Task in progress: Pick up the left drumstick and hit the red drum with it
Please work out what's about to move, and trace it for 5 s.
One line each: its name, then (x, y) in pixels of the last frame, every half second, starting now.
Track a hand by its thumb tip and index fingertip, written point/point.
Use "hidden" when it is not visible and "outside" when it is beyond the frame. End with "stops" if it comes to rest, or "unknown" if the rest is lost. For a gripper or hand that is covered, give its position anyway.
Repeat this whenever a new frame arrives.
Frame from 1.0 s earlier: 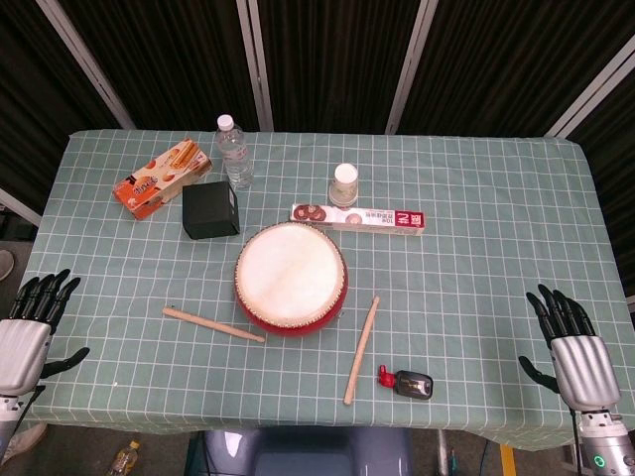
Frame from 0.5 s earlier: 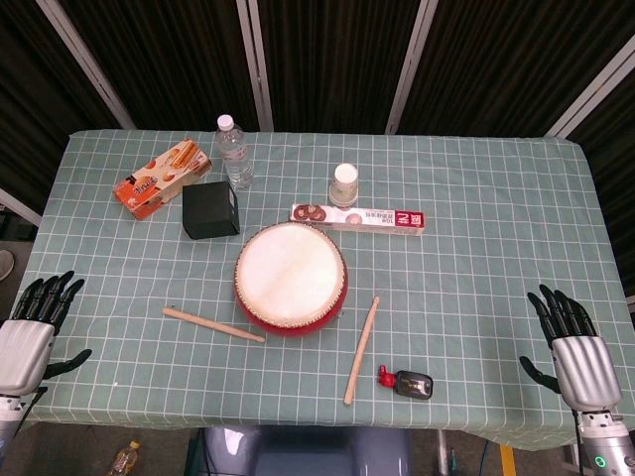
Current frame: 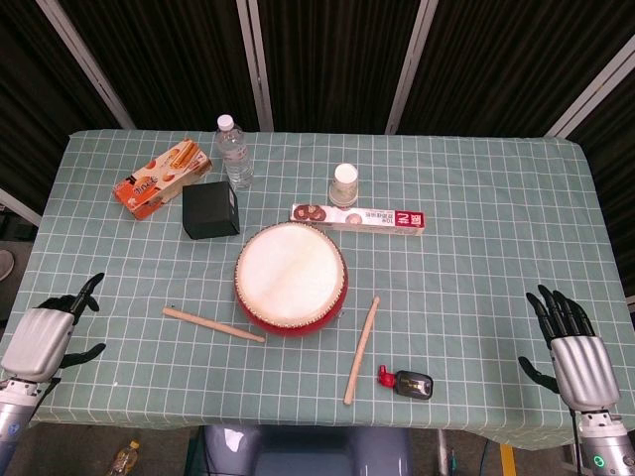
wooden drumstick: (213, 325) (213, 325) (213, 325) (213, 325) (213, 325) (215, 325) (213, 317) (209, 286) (220, 249) (220, 262) (241, 246)
left robot hand: (105, 345)/(103, 274) (154, 323)/(157, 301) (189, 316)/(193, 300) (191, 324)/(196, 309) (197, 326)/(201, 314) (199, 326)/(202, 315) (194, 316)/(195, 306) (188, 286)/(187, 276) (199, 252)/(196, 240) (197, 266)/(196, 255) (217, 250)/(215, 238)

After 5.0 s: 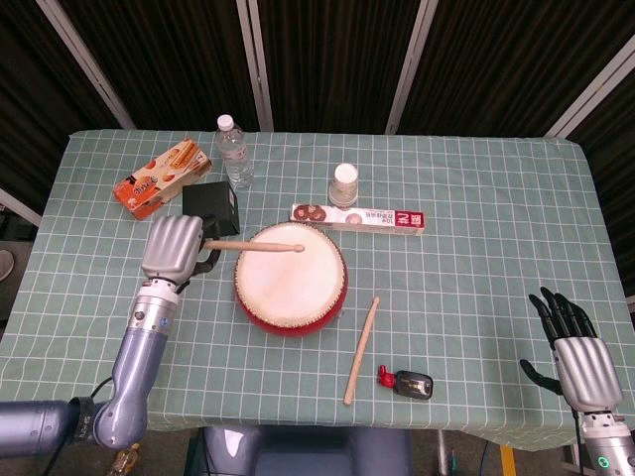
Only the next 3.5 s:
wooden drumstick: (241, 246) (244, 235) (211, 282) (203, 284) (198, 308) (202, 338) (223, 339) (221, 340)
left robot hand: (217, 250)/(215, 238) (219, 238)/(216, 226) (192, 282)/(193, 271) (181, 284)/(181, 273) (177, 307)/(177, 297) (179, 330)/(186, 310) (166, 339)/(178, 281) (95, 347)/(88, 274)

